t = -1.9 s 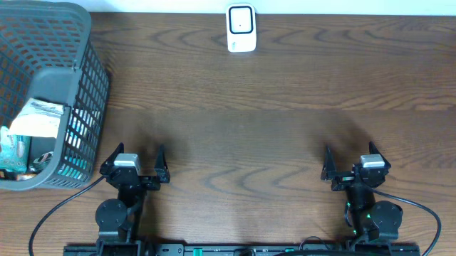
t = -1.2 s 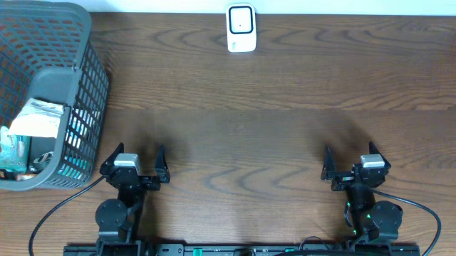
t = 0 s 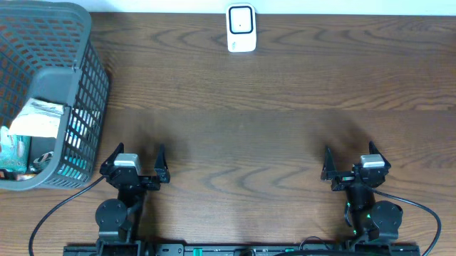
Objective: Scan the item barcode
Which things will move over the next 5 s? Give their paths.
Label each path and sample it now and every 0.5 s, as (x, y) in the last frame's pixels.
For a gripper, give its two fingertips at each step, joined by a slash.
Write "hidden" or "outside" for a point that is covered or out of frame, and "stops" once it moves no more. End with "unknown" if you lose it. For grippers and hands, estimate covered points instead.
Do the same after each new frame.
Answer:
white snack bag with blue edge: (51, 119) (51, 119) (51, 119) (51, 119) (51, 119) (51, 119) (51, 119) (52, 120) (54, 120) (56, 121) (34, 85)
robot's left gripper: (124, 145)/(161, 146) (121, 138)/(160, 140) (70, 156)/(126, 159) (70, 55)/(130, 62) (51, 26)/(103, 24) outside/(30, 21) outside/(17, 67) (17, 139)/(33, 107) (37, 137)/(50, 108) (48, 121)/(49, 118) outside

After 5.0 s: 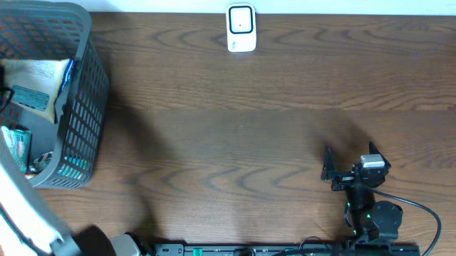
white snack bag with blue edge: (34, 85) (95, 65) (210, 74) (245, 84) (257, 93) (268, 103) stops
robot's left gripper: outside (55, 40)/(58, 35) (219, 49)/(223, 48) (270, 87)/(289, 85) (230, 39)/(253, 33) (21, 81)/(45, 56) (22, 132)/(43, 107) (42, 153)/(58, 132) (38, 178)/(52, 153) (42, 175)/(52, 153) (40, 164)/(47, 151)

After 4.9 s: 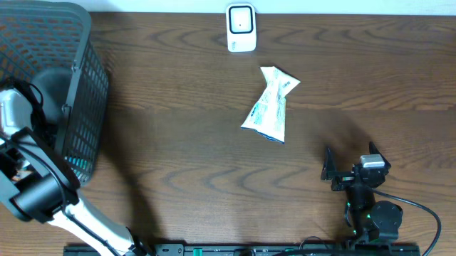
orange tissue pack: hidden hidden hidden hidden hidden hidden hidden hidden hidden (190, 45) (234, 108)
robot's left gripper: (45, 168)/(52, 156) outside/(4, 116) (11, 158)/(23, 123) (17, 184)/(29, 153) (24, 189)/(34, 158) (30, 187)/(37, 166) (36, 181)/(37, 179) outside (65, 47)/(67, 44) (207, 64)/(209, 65) (235, 98)/(245, 100)

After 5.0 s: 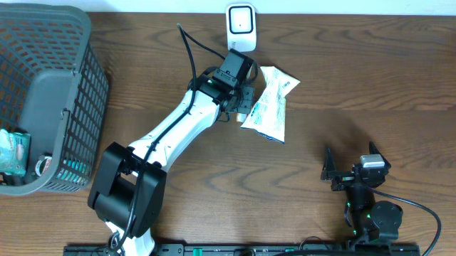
robot's left gripper: (235, 98)/(245, 100) (223, 82)/(239, 84) (95, 47)/(128, 36) (16, 120)/(40, 90) (18, 147)/(36, 113) (14, 167)/(28, 134) (27, 174)/(39, 143) (40, 176)/(52, 147) (39, 175)/(51, 150) (40, 183)/(54, 153) (44, 171)/(54, 144)

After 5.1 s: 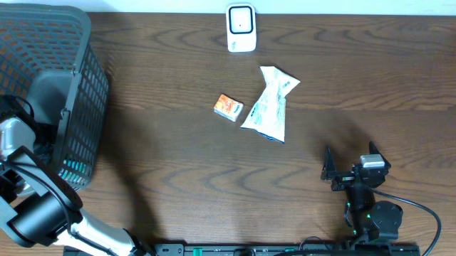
dark green box with round white label: (43, 161) (43, 158) (86, 112) (128, 67) hidden hidden hidden (249, 73) stops
robot's left gripper: (45, 168)/(56, 141) (50, 161)/(59, 140) outside/(6, 97) (90, 66)/(107, 50) (188, 68)/(209, 63) (191, 79)/(217, 76) (166, 51)/(196, 45) outside/(32, 64) (12, 161)/(26, 126) (59, 169)/(68, 137) (66, 173)/(72, 148)

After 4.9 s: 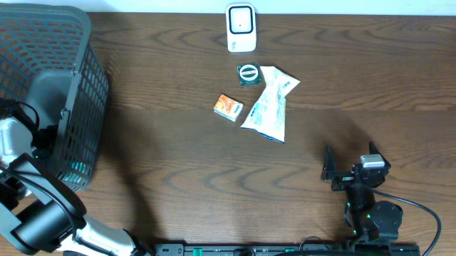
teal tissue pack: (71, 171) (68, 164) (22, 119) (84, 83) (175, 76) (210, 86) (214, 88) stops
robot's left gripper: (66, 174)/(73, 143) (67, 158)/(67, 156) (3, 110)/(3, 108) (62, 76)/(63, 75) (182, 65)/(184, 65) (200, 76)/(213, 77) (132, 32)/(161, 28) outside/(11, 79) outside/(18, 128) outside/(31, 139) (9, 159)/(29, 151)

